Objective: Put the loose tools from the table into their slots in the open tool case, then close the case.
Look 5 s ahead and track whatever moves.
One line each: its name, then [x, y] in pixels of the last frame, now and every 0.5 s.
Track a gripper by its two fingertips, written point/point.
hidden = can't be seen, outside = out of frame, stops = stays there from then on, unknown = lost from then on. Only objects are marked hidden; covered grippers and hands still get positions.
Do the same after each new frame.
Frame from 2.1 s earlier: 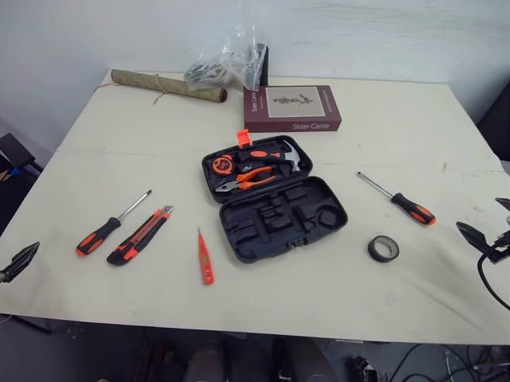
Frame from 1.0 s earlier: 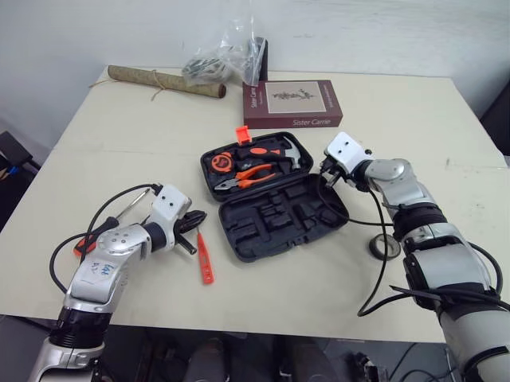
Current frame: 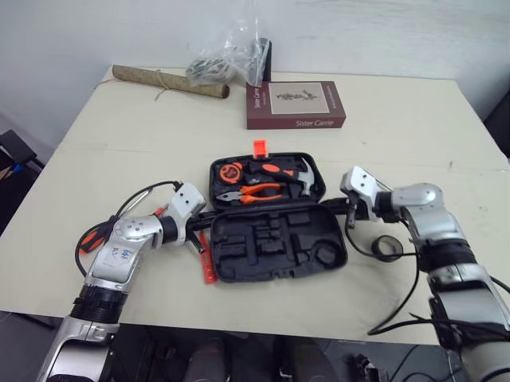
black plastic tool case: [277, 217] [279, 227] [281, 236] stops
black and orange Phillips screwdriver: [112, 224] [112, 224] [112, 224] [112, 224] [112, 224] [111, 225] [110, 225] [108, 226] [163, 226] [218, 226] [269, 239]
left gripper: [218, 213]/[219, 217] [220, 218]/[221, 222] [223, 223]/[223, 226] [184, 216]/[189, 223] [110, 205]/[126, 219] [78, 214]/[100, 230] [46, 224]/[75, 241] [95, 222]/[116, 238] [151, 223]/[161, 238] [207, 223]/[206, 237] [257, 233]/[250, 246]
right gripper: [320, 203]/[320, 207] [326, 213]/[326, 217] [332, 223]/[332, 227] [367, 221]/[362, 232] [407, 206]/[393, 231] [387, 201]/[370, 234] [368, 195]/[347, 238] [339, 210]/[323, 263] [351, 210]/[335, 259] [363, 210]/[347, 255] [357, 211]/[341, 254]

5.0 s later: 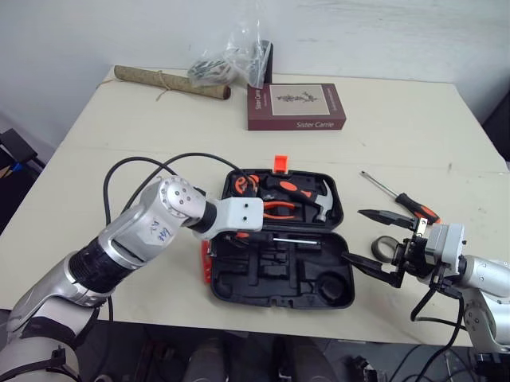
black and orange flathead screwdriver: [406, 201] [410, 204] [409, 203] [408, 202] [411, 204] [412, 205] [413, 207] [404, 204] [401, 202] [400, 201] [397, 195]
black and orange utility knife: hidden hidden hidden hidden [148, 231] [150, 231] [153, 232] [145, 236] [141, 237] stops
left gripper: [257, 233]/[250, 246] [258, 232]/[252, 246] [265, 230]/[260, 241] [271, 229]/[268, 236] [278, 227]/[277, 231] [279, 220]/[279, 224] [281, 213]/[280, 218] [110, 209]/[133, 230] [68, 210]/[98, 238] [137, 203]/[157, 241] [206, 199]/[214, 246]
right gripper: [357, 211]/[341, 254] [359, 220]/[343, 262] [359, 224]/[343, 266] [356, 219]/[338, 263] [357, 211]/[337, 256] [375, 212]/[351, 253] [394, 212]/[366, 250] [488, 249]/[451, 278] [495, 234]/[457, 253] [457, 218]/[430, 234] [419, 204]/[404, 218]

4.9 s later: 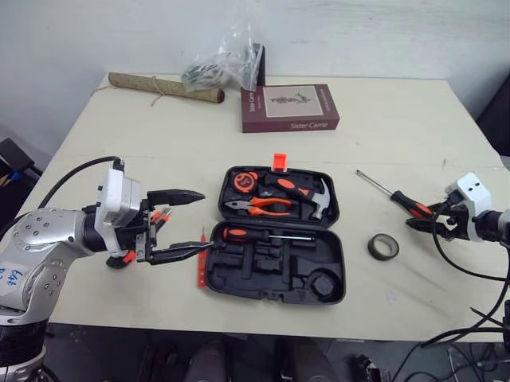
black and orange flathead screwdriver: [399, 200] [387, 176] [308, 232] [291, 247] [290, 247] [292, 249] stops
left gripper: [206, 197]/[214, 244] [209, 207]/[215, 256] [208, 223]/[211, 275] [206, 234]/[208, 286] [206, 234]/[210, 285] [205, 232]/[210, 281] [205, 230]/[210, 279] [206, 229]/[211, 278] [207, 230]/[212, 278] [208, 230]/[213, 278] [204, 231]/[208, 279]
right gripper: [422, 208]/[406, 222] [406, 188]/[396, 199] [337, 232]/[333, 250] [317, 241]/[315, 258] [315, 240]/[313, 257] [317, 241]/[316, 259] [319, 242]/[317, 272] [313, 243]/[311, 275] [302, 243]/[301, 264] [292, 243]/[292, 253] [289, 245]/[289, 251]

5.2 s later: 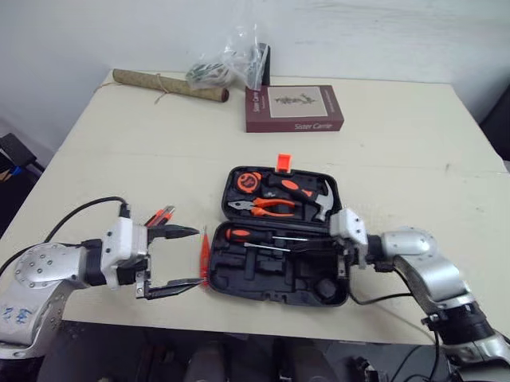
orange voltage tester pen: [205, 259] [204, 259] [201, 261] [203, 259] [206, 258] [207, 255] [203, 252] [203, 249] [220, 250] [237, 250] [251, 251]
left gripper: [200, 232]/[204, 280] [40, 229]/[71, 256] [40, 247]/[74, 268] [146, 249]/[181, 269] [183, 264]/[213, 284] [186, 260]/[215, 270] [190, 255]/[211, 263] [196, 249]/[207, 254] [211, 248]/[218, 255] [227, 247]/[229, 256] [240, 246]/[239, 256]
right gripper: [289, 246]/[289, 251] [444, 230]/[421, 261] [461, 231]/[435, 262] [390, 219]/[374, 259] [371, 223]/[359, 266] [367, 223]/[355, 266] [362, 228]/[352, 272] [359, 234]/[350, 280] [361, 237]/[352, 284] [364, 241]/[355, 287] [366, 244]/[357, 290]

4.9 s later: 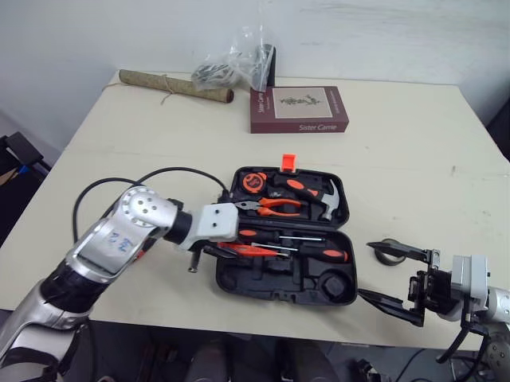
black plastic tool case: [288, 236] [286, 236] [285, 235] [283, 233] [283, 232] [283, 232] [284, 232] [284, 232] [282, 231] stops
left gripper: [239, 246]/[238, 256] [245, 246]/[244, 257] [247, 246]/[247, 256] [246, 244]/[245, 255] [245, 244]/[245, 255] [251, 234]/[247, 259] [256, 233]/[255, 242] [260, 241]/[259, 245] [247, 237]/[248, 244] [178, 201]/[189, 218] [150, 210]/[167, 227]
right gripper: [366, 244]/[357, 290] [365, 244]/[355, 290] [363, 242]/[352, 289] [359, 240]/[347, 285] [348, 220]/[333, 267] [346, 216]/[330, 261] [345, 215]/[330, 260] [348, 221]/[334, 266] [366, 225]/[349, 268] [429, 230]/[400, 266] [400, 226]/[376, 264]

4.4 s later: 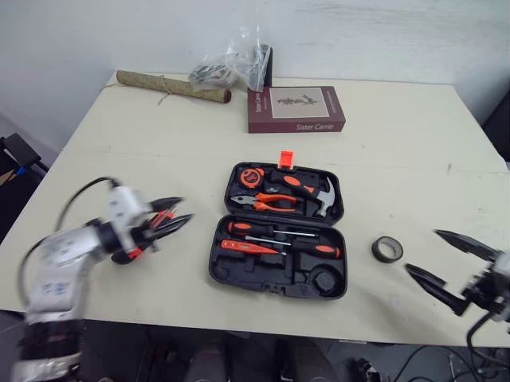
black and orange utility knife: [144, 236] [142, 236] [141, 237] [139, 238] [137, 239] [217, 230] [238, 251] [260, 271] [264, 272] stops
left gripper: [184, 199]/[193, 216] [156, 208]/[171, 225] [127, 217]/[150, 234] [133, 226]/[159, 243] [133, 235]/[147, 244] [217, 222]/[210, 247] [236, 243]/[229, 264] [255, 264]/[249, 281] [262, 261]/[256, 283] [288, 238]/[285, 263] [274, 270]/[272, 276]
right gripper: [434, 231]/[405, 266] [406, 227]/[381, 265] [377, 222]/[356, 263] [348, 225]/[333, 271] [348, 224]/[331, 270] [367, 206]/[347, 247] [369, 216]/[350, 257] [371, 227]/[353, 267] [376, 233]/[357, 273] stops

